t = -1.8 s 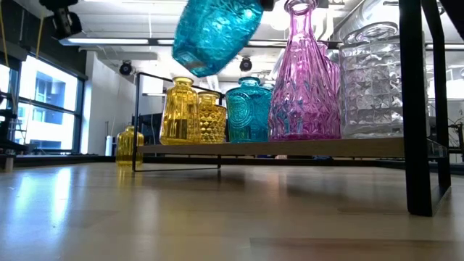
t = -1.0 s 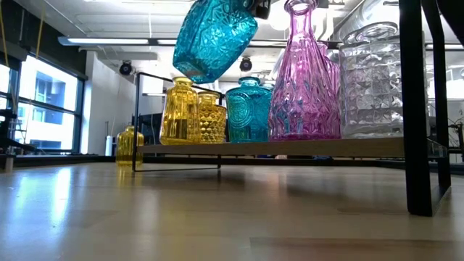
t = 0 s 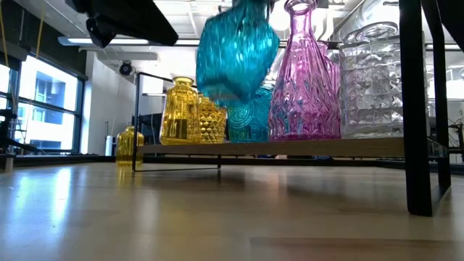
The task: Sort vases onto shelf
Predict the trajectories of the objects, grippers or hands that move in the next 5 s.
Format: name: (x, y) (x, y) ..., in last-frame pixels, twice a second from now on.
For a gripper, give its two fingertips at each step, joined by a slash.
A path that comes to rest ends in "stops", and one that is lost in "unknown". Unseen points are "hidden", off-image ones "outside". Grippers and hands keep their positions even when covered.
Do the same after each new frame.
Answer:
large teal patterned vase: (238, 50) (231, 65) (225, 79) (227, 84) (229, 90) stops
robot's left gripper: (175, 41)/(175, 41) (195, 63)/(195, 63) (212, 71)/(212, 71) (214, 78)/(214, 78) (220, 96)/(220, 96) (218, 99)/(218, 99) (217, 107)/(217, 107) (213, 111)/(213, 111) (213, 111)/(213, 111) (216, 115)/(216, 115) (214, 122)/(214, 122)
robot's right gripper: (248, 30)/(248, 31) (236, 49)/(236, 49) (232, 55)/(232, 56) (232, 66)/(232, 67) (233, 67)/(233, 68) (224, 63)/(224, 68) (221, 60)/(223, 69) (225, 61)/(227, 69) (225, 47)/(227, 55) (225, 34)/(227, 41) (213, 2)/(217, 11)

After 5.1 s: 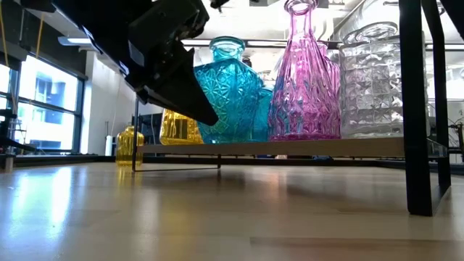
robot's left gripper: (214, 123)/(214, 123) (217, 122)/(217, 122) (193, 79)/(193, 79) (129, 42)/(129, 42) (110, 34)/(110, 34) (132, 65)/(132, 65) (145, 109)/(145, 109) (136, 116)/(139, 115) (128, 119)/(131, 117) (128, 127)/(132, 125) (134, 135)/(138, 133)
robot's right gripper: outside/(215, 7) outside/(211, 3) (212, 0)/(216, 8) outside outside outside/(218, 3) (226, 8)/(229, 14) (237, 23)/(239, 28) (235, 22)/(238, 27) (228, 15)/(231, 21) (228, 13)/(231, 19)

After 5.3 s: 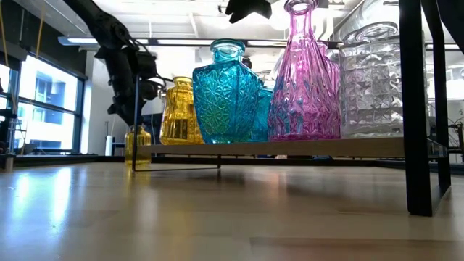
short yellow ribbed vase: (138, 146) (161, 109) (184, 73) (211, 51) (230, 65) (238, 75) hidden hidden hidden hidden hidden
robot's left gripper: (138, 135)/(139, 134) (142, 121)/(143, 121) (173, 64)/(174, 64) (206, 37)/(207, 36) (234, 63)/(234, 62) (230, 70)/(230, 69) (233, 87)/(233, 86) (232, 89)/(233, 88) (233, 96)/(234, 95) stops
robot's right gripper: (228, 13)/(231, 19) (229, 13)/(232, 20) (244, 24)/(247, 29) (274, 17)/(278, 20) (287, 34)/(288, 35) (283, 39)/(283, 40) (278, 68)/(278, 68) (270, 101)/(270, 101) (255, 105)/(255, 105) (254, 115)/(254, 115) (251, 116)/(251, 116)

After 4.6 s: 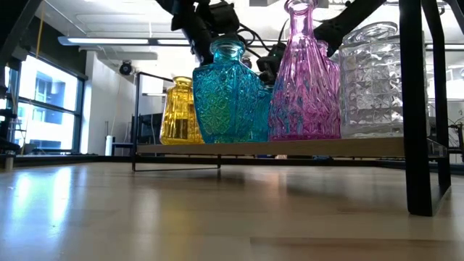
robot's left gripper: (234, 96)/(235, 95) (232, 97)/(233, 96) (233, 98)/(234, 97) (236, 107)/(237, 106) (236, 108)/(238, 106) (236, 108)/(237, 106) (236, 107)/(238, 105) (236, 108)/(240, 103) (236, 106)/(240, 100) (237, 100)/(241, 94) (236, 80)/(240, 74)
robot's right gripper: (253, 115)/(253, 115) (251, 116)/(251, 116) (250, 117)/(250, 117) (251, 124)/(251, 124) stops

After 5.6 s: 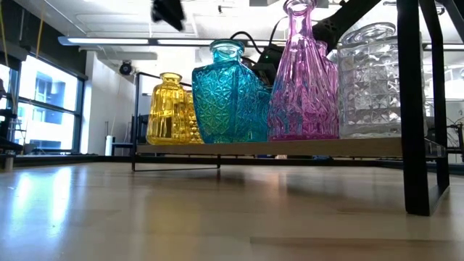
robot's left gripper: (187, 33)/(188, 24) (137, 39)/(140, 26) (129, 84)/(137, 73) (146, 118)/(157, 107) (159, 121)/(171, 111) (156, 127)/(168, 118) (167, 118)/(179, 107) (178, 109)/(189, 98) (179, 110)/(190, 99) (174, 113)/(186, 103) (173, 113)/(185, 102)

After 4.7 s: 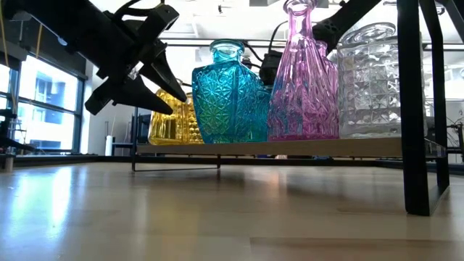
robot's left gripper: (173, 113)/(185, 102) (173, 113)/(185, 102) (175, 111)/(186, 100) (175, 111)/(186, 100) (175, 111)/(187, 99) (175, 110)/(187, 99) (174, 114)/(186, 104) (172, 116)/(184, 106) (177, 110)/(188, 100) (184, 75)/(194, 63) (155, 18)/(160, 4)
robot's right gripper: (265, 129)/(265, 129) (253, 120)/(253, 120) (243, 114)/(243, 114) (243, 115)/(243, 115) (239, 114)/(239, 114) (236, 114)/(236, 114) (235, 118)/(235, 118) (236, 118)/(236, 118) (239, 114)/(239, 114) (251, 74)/(251, 74) (299, 5)/(299, 5)

